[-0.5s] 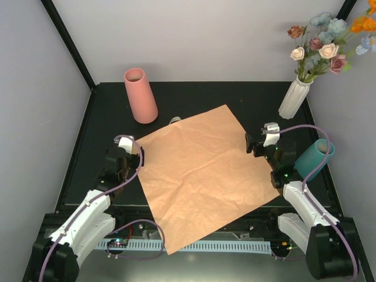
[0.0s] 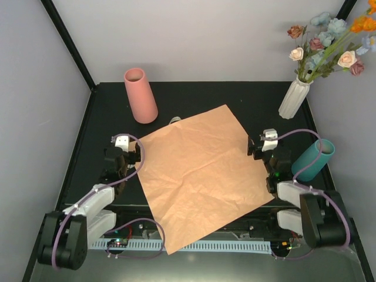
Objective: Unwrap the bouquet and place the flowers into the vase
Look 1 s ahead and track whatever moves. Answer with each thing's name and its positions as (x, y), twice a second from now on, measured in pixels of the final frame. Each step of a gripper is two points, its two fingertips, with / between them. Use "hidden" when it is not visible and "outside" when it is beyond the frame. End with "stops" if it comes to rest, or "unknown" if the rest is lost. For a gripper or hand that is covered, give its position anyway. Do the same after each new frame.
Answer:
robot's left gripper: (114, 143)/(136, 144) (116, 127)/(138, 128) (116, 128)/(137, 129)
robot's right gripper: (249, 137)/(271, 133) (256, 129)/(278, 127) (256, 127)/(278, 126)

